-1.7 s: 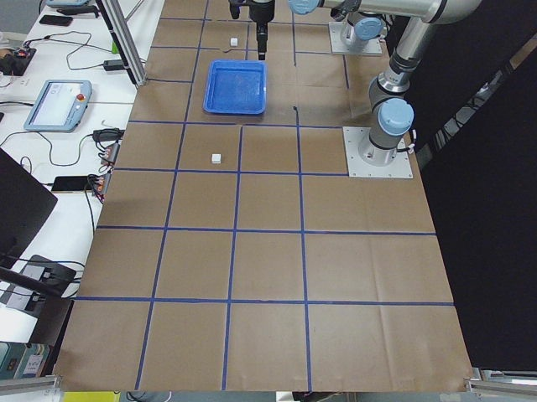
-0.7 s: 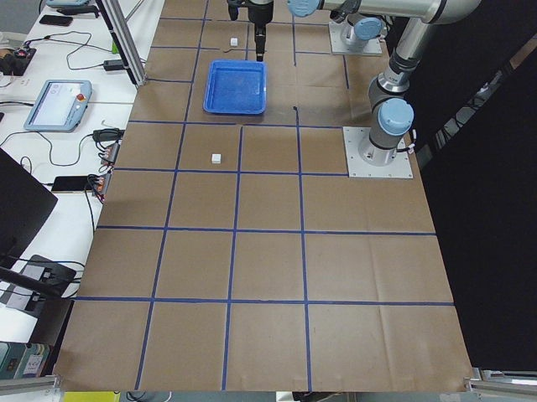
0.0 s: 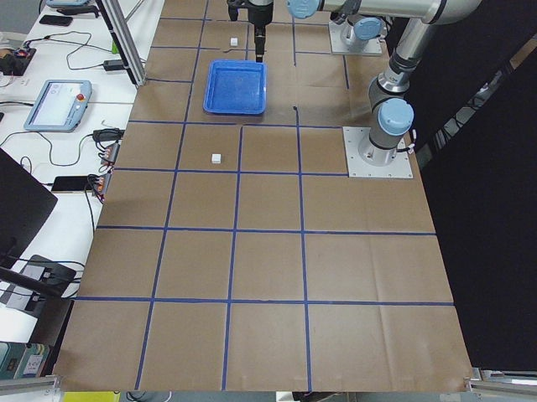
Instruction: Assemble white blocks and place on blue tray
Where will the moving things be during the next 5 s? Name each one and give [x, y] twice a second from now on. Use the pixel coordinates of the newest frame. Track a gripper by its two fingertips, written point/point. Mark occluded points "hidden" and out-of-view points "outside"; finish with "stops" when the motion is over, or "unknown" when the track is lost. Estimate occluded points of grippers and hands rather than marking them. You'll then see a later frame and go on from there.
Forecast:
small white block: [216, 158] [216, 158] [216, 158] [216, 158] [216, 158] [216, 158] [216, 158] [216, 155] [216, 140] [218, 124] [229, 104]
robot's left gripper: [259, 62]/[259, 46] [261, 64]/[260, 48] [257, 82]/[258, 65] [234, 116]/[234, 99] [221, 143]/[221, 125] [217, 158]/[219, 141] [218, 163]/[220, 148] [218, 163]/[219, 153] [216, 157]/[217, 150] [220, 128]/[222, 122] [232, 101]/[234, 96]
robot's right gripper: outside outside outside outside [249, 13]/[231, 12] [248, 30]/[231, 29] [247, 37]/[231, 36] [245, 41]/[229, 40] [245, 42]/[229, 41] [241, 44]/[232, 43] [237, 41]/[231, 40]

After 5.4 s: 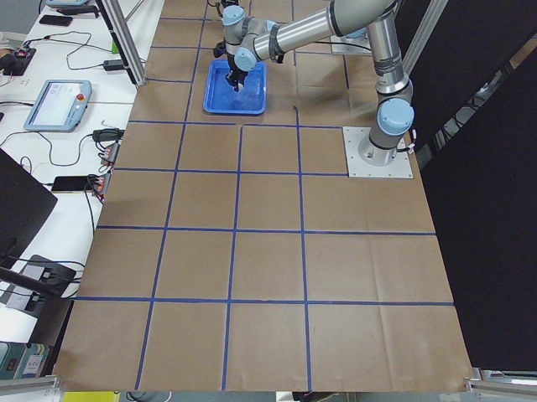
robot's left gripper: [237, 91]/[242, 87] [239, 91]/[246, 89] [241, 88]/[248, 88] [240, 90]/[248, 89] [240, 92]/[247, 92] [235, 90]/[252, 90] [235, 83]/[253, 81] [244, 69]/[264, 65] [248, 54]/[268, 46] [260, 48]/[276, 36] [256, 44]/[262, 28]
robot's right gripper: [232, 31]/[226, 30] [236, 20]/[229, 19] [241, 15]/[234, 14] [245, 21]/[238, 21] [247, 27]/[240, 26] [248, 30]/[241, 29] [247, 31]/[240, 31] [243, 42]/[236, 41] [239, 61]/[232, 60] [241, 76]/[234, 75] [244, 82]/[237, 82]

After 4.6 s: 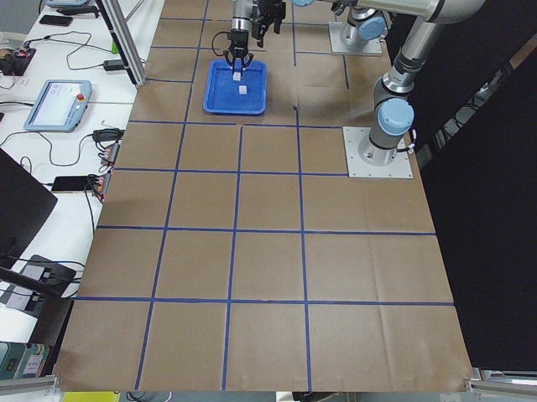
small white block: [237, 75] [238, 78] [240, 82] [241, 84] stops
robot's left gripper: [261, 48]/[276, 36] [255, 42]/[259, 26] [257, 45]/[257, 28] stops
robot's right gripper: [242, 78]/[235, 77] [244, 83]/[237, 82] [245, 85]/[238, 85] [246, 86]/[239, 85] stops

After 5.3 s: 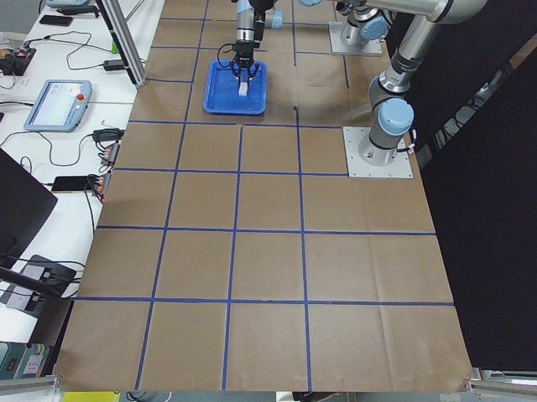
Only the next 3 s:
robot's right gripper: [249, 88]/[241, 87] [249, 86]/[238, 85] [242, 71]/[225, 67] [242, 48]/[226, 42] [241, 21]/[231, 12] outside outside

